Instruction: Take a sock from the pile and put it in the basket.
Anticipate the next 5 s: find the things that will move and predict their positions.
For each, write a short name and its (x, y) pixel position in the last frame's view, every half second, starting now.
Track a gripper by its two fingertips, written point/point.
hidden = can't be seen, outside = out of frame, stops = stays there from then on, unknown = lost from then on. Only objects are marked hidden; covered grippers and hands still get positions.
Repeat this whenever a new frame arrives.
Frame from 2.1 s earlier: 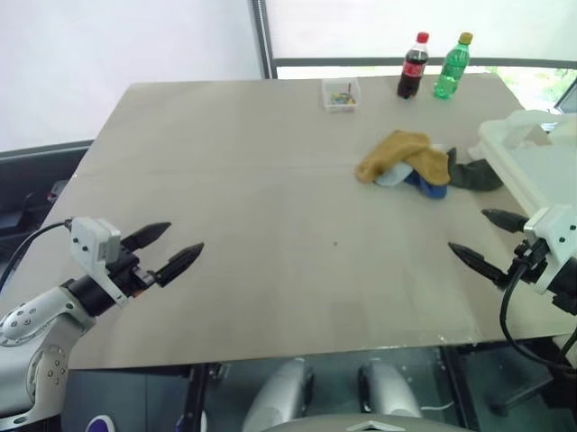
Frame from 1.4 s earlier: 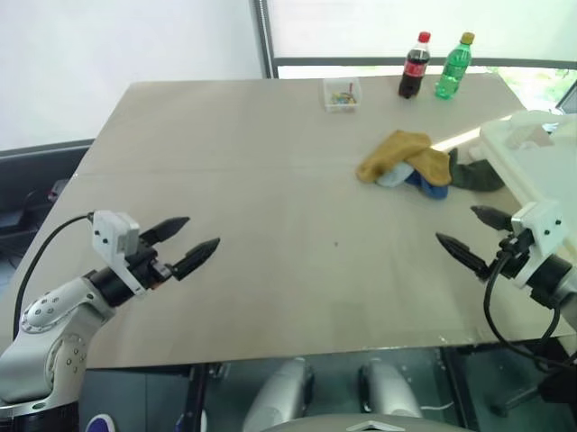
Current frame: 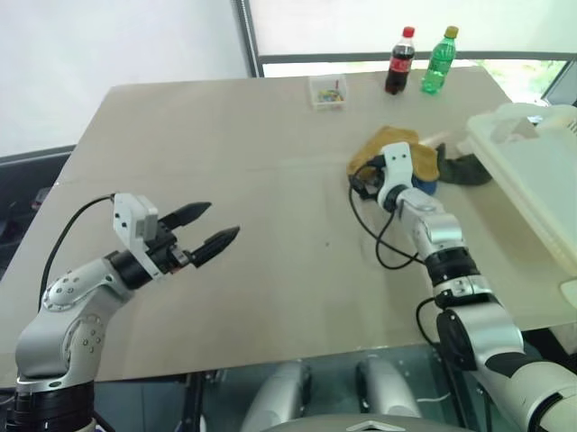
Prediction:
mustard yellow sock: (380, 149) (376, 148) (374, 148) (369, 150) (347, 170) (296, 231) (285, 253) (287, 255) (288, 257) (291, 257) (307, 258)
left gripper: (212, 203)/(240, 227) (211, 206)/(240, 231) (209, 206)/(239, 231) (209, 206)/(239, 231) (206, 204)/(237, 229) (201, 193)/(234, 218) (210, 199)/(241, 222) (231, 226)/(256, 246) (246, 250)/(262, 264) (242, 264)/(260, 281) (263, 261)/(274, 275)
right gripper: (349, 175)/(380, 159) (353, 167)/(379, 155) (358, 163)/(371, 157) (358, 165)/(365, 160) (336, 189)/(342, 184) (288, 251)/(292, 247) (286, 271)/(288, 266) (307, 242)/(313, 230) (312, 224)/(318, 208) (310, 234)/(314, 220) (330, 240)/(334, 235)

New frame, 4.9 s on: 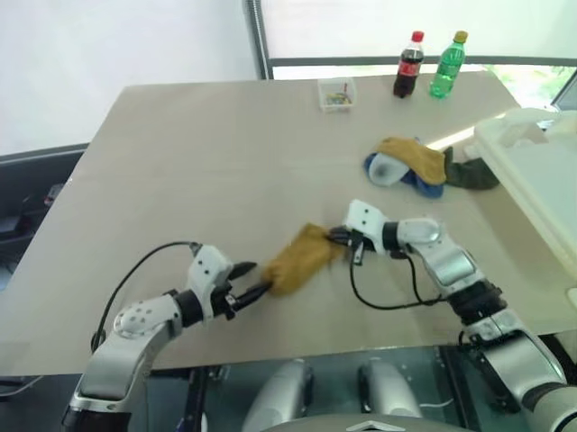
mustard yellow sock: (302, 258) (320, 261) (328, 269) (332, 274) stops
mustard yellow sock: (416, 158) (415, 157) (414, 156) (414, 157) (414, 157) (414, 157) (407, 155) (404, 154) (404, 154) (377, 167) (323, 204)
light grey sock: (389, 168) (389, 168) (387, 167) (388, 167) (388, 167) (388, 167) (381, 166) stops
blue sock: (418, 178) (418, 178) (416, 177) (417, 177) (417, 177) (417, 177) (410, 175) (408, 175) (408, 175) (410, 172) (412, 168)
left gripper: (257, 264)/(272, 283) (277, 259)/(280, 263) (283, 268)/(285, 273) (280, 260)/(287, 265) (262, 225)/(281, 233) (244, 189)/(275, 201) (241, 175)/(276, 189) (258, 203)/(283, 229) (258, 203)/(283, 229) (258, 203)/(283, 229) (255, 206)/(279, 233)
right gripper: (325, 237)/(328, 232) (347, 250)/(350, 246) (361, 260)/(364, 257) (371, 251)/(378, 246) (378, 214)/(394, 207) (386, 178)/(411, 169) (395, 174)/(420, 160) (393, 173)/(415, 161) (398, 171)/(408, 164) (376, 181)/(382, 177) (331, 216)/(335, 212)

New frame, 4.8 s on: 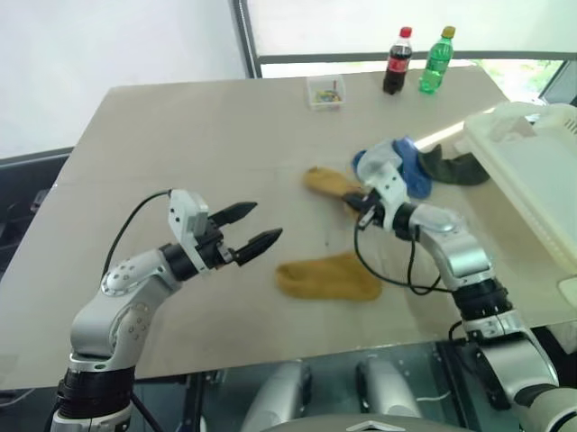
mustard yellow sock: (337, 187) (302, 229) (307, 236) (307, 235) (316, 227) (327, 260) (334, 272) (340, 275) stops
light grey sock: (379, 162) (380, 162) (384, 164) (384, 164) (384, 164) (385, 164) (387, 165) stops
blue sock: (412, 168) (413, 168) (417, 169) (417, 169) (417, 169) (418, 169) (420, 170) stops
left gripper: (258, 203)/(283, 229) (250, 212)/(274, 239) (241, 225)/(264, 247) (263, 224)/(281, 237) (280, 227)/(284, 230) (288, 259)/(292, 262) (293, 268)/(302, 278) (273, 266)/(286, 285) (284, 248)/(300, 269) (290, 238)/(306, 260) (283, 234)/(299, 253)
right gripper: (343, 198)/(347, 194) (314, 242)/(316, 238) (330, 255)/(335, 231) (337, 239)/(346, 224) (346, 223)/(348, 220) (365, 265)/(369, 259) (370, 276)/(374, 270) (380, 275)/(391, 255) (364, 277)/(375, 249) (358, 276)/(370, 249) (359, 275)/(370, 250)

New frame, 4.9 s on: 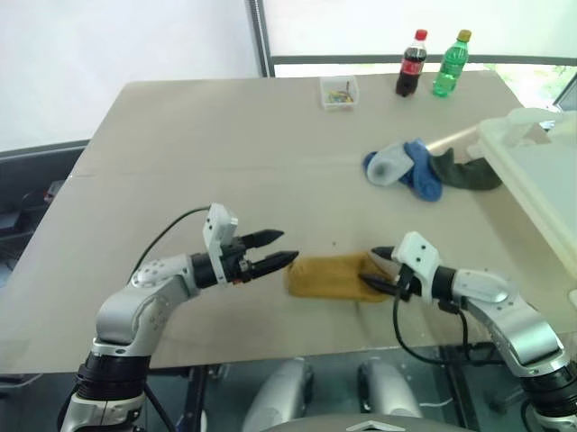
mustard yellow sock: (339, 279) (340, 279) (341, 279) (342, 278) (344, 278) (353, 274) (367, 270) (382, 267) (391, 266) stops
mustard yellow sock: (339, 275) (340, 275) (341, 274) (342, 274) (343, 274) (351, 269) (365, 265) (379, 263) (390, 263) stops
left gripper: (284, 232)/(299, 252) (280, 239)/(295, 259) (277, 247)/(291, 266) (290, 258)/(302, 275) (307, 272)/(316, 286) (329, 270)/(333, 280) (358, 270)/(361, 279) (380, 274)/(385, 282) (389, 274)/(393, 281) (378, 269)/(383, 284) (352, 260)/(359, 288)
right gripper: (359, 275)/(371, 250) (357, 273)/(368, 248) (356, 271)/(365, 245) (358, 269)/(362, 257) (357, 274)/(360, 268) (358, 275)/(361, 271) (367, 271)/(371, 267) (389, 267)/(391, 262) (399, 260)/(401, 255) (388, 253)/(391, 248) (383, 255)/(395, 242)

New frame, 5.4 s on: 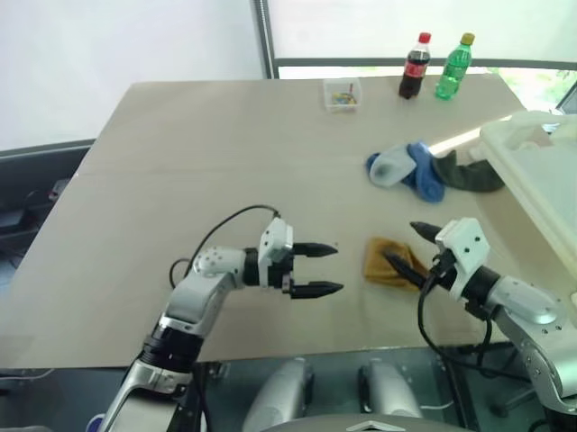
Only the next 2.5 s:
mustard yellow sock: (394, 266) (393, 262) (446, 228) (515, 185) (538, 165) (539, 165)
mustard yellow sock: (393, 263) (392, 260) (445, 226) (514, 183) (537, 163) (537, 163)
left gripper: (338, 250)/(344, 286) (325, 256)/(332, 291) (325, 237)/(334, 271) (326, 216)/(339, 248) (307, 211)/(323, 240) (261, 219)/(282, 242)
right gripper: (381, 252)/(409, 223) (379, 261)/(410, 242) (436, 228)/(459, 214) (506, 185)/(521, 176) (502, 177)/(524, 164) (442, 207)/(478, 181)

